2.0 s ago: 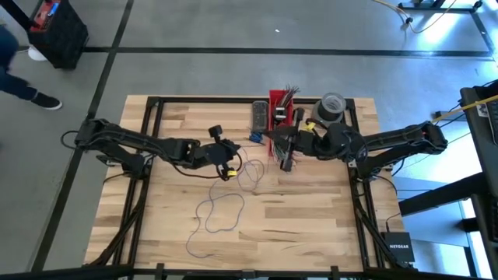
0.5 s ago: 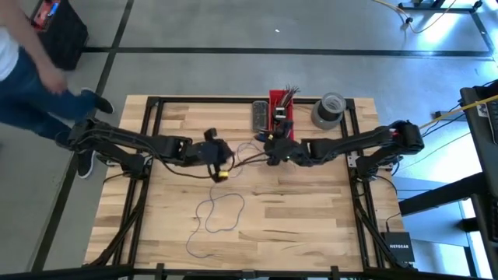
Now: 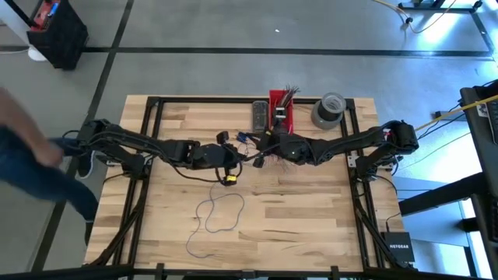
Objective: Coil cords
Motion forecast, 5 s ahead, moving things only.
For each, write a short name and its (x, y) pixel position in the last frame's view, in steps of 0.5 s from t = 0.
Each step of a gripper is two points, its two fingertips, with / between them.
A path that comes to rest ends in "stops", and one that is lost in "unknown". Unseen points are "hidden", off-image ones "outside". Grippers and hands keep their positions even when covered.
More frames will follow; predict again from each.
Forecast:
robot's left gripper: (246, 156)/(246, 156) (248, 151)/(248, 151) (248, 150)/(248, 150) (247, 153)/(247, 153) (247, 162)/(247, 162) (246, 158)/(246, 159) (256, 155)/(257, 163) (259, 152)/(260, 157) (248, 153)/(248, 153) (248, 155)/(248, 157) (243, 156)/(243, 163)
robot's right gripper: (246, 133)/(246, 133) (244, 134)/(244, 134) (255, 137)/(256, 137) (263, 136)/(264, 135) (280, 122)/(280, 122) (282, 125)/(282, 124) (281, 126)/(281, 125) (281, 126)/(281, 125) (286, 122)/(286, 122) (285, 124)/(285, 123) (279, 131)/(279, 130)

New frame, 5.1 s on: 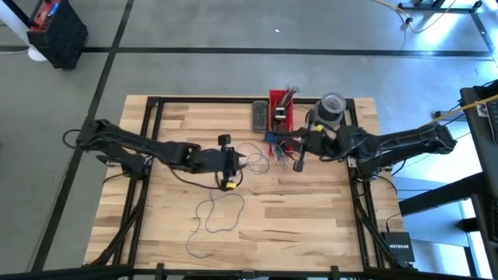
robot's left gripper: (246, 157)/(247, 164) (256, 161)/(256, 169) (259, 161)/(259, 169) (249, 151)/(249, 152) (227, 143)/(227, 143) (233, 150)/(233, 150) (240, 156)/(240, 156) (250, 152)/(250, 153) stops
robot's right gripper: (275, 134)/(275, 133) (266, 145)/(266, 145) (265, 147)/(265, 146) (264, 149)/(264, 148) (261, 155)/(261, 155) (259, 148)/(259, 148) (252, 137)/(252, 136) (250, 137)/(250, 136) (243, 138)/(243, 137) (254, 124)/(254, 124) (274, 111)/(274, 110)

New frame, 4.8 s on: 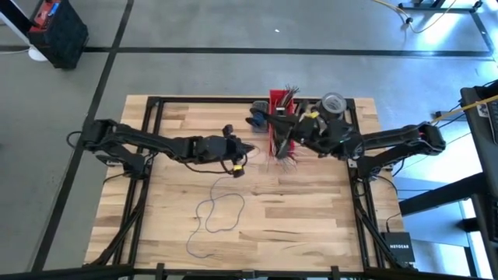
robot's left gripper: (253, 149)/(254, 149) (253, 151)/(253, 153) (261, 148)/(262, 154) (260, 145)/(262, 151) (261, 149)/(261, 149) (244, 144)/(244, 144) (227, 140)/(227, 140) (214, 129)/(214, 129) (223, 139)/(223, 139) (231, 144)/(231, 144) (244, 150)/(244, 150)
robot's right gripper: (266, 115)/(266, 114) (269, 116)/(270, 116) (268, 117)/(268, 117) (268, 117)/(268, 117) (268, 119)/(268, 119) (274, 123)/(274, 122) (274, 138)/(274, 137) (271, 149)/(271, 148) (270, 140)/(270, 139) (260, 138)/(260, 138) (253, 128)/(253, 127)

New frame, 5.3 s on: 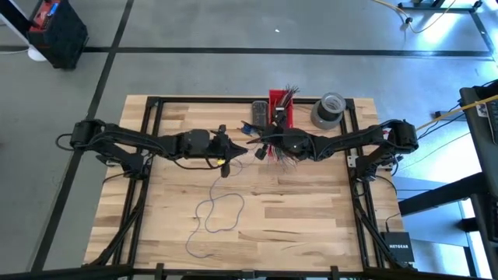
robot's left gripper: (247, 151)/(247, 151) (245, 146)/(246, 146) (241, 138)/(241, 138) (234, 139)/(234, 139) (238, 143)/(238, 143) (250, 150)/(250, 150) (254, 146)/(254, 146) (254, 144)/(254, 144) (252, 146)/(252, 146) (250, 147)/(250, 148) (244, 147)/(246, 153)
robot's right gripper: (252, 126)/(252, 125) (257, 119)/(257, 119) (256, 130)/(256, 130) (260, 147)/(260, 146) (263, 143)/(263, 142) (254, 137)/(254, 136) (248, 130)/(248, 129) (250, 124)/(250, 123) (262, 111)/(262, 110) (264, 114)/(264, 113) (265, 123)/(266, 122)

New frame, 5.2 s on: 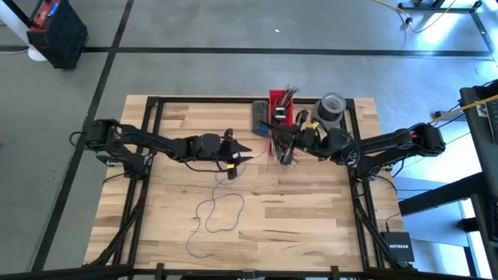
robot's left gripper: (252, 151)/(253, 158) (260, 158)/(261, 164) (260, 157)/(260, 160) (253, 156)/(253, 156) (225, 135)/(225, 135) (227, 141)/(227, 141) (241, 151)/(241, 151) (250, 150)/(250, 150) (252, 146)/(252, 146) stops
robot's right gripper: (270, 126)/(270, 126) (268, 131)/(268, 130) (268, 131)/(268, 131) (267, 133)/(267, 133) (264, 140)/(264, 139) (259, 137)/(259, 137) (250, 132)/(250, 132) (246, 129)/(246, 128) (256, 119)/(256, 119) stops

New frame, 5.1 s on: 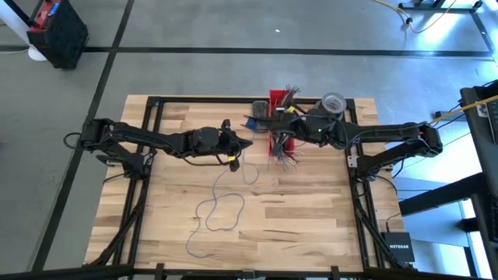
thin blue cord: (230, 179) (231, 179) (231, 179) (231, 178) (234, 173) (239, 165) (237, 168) (233, 179) (233, 182) stops
robot's left gripper: (252, 147)/(252, 147) (249, 149)/(249, 152) (236, 152)/(236, 159) (240, 157)/(240, 163) (228, 167)/(228, 167) (215, 173)/(216, 174) (222, 161)/(222, 167) (250, 150)/(250, 155) (269, 151)/(269, 158) (273, 153)/(273, 160) (256, 147)/(256, 147)
robot's right gripper: (258, 118)/(258, 118) (258, 119)/(258, 119) (261, 118)/(261, 118) (261, 119)/(261, 118) (277, 95)/(277, 94) (300, 68)/(300, 68) (293, 81)/(293, 80) (276, 124)/(276, 123) (275, 138)/(275, 137) stops

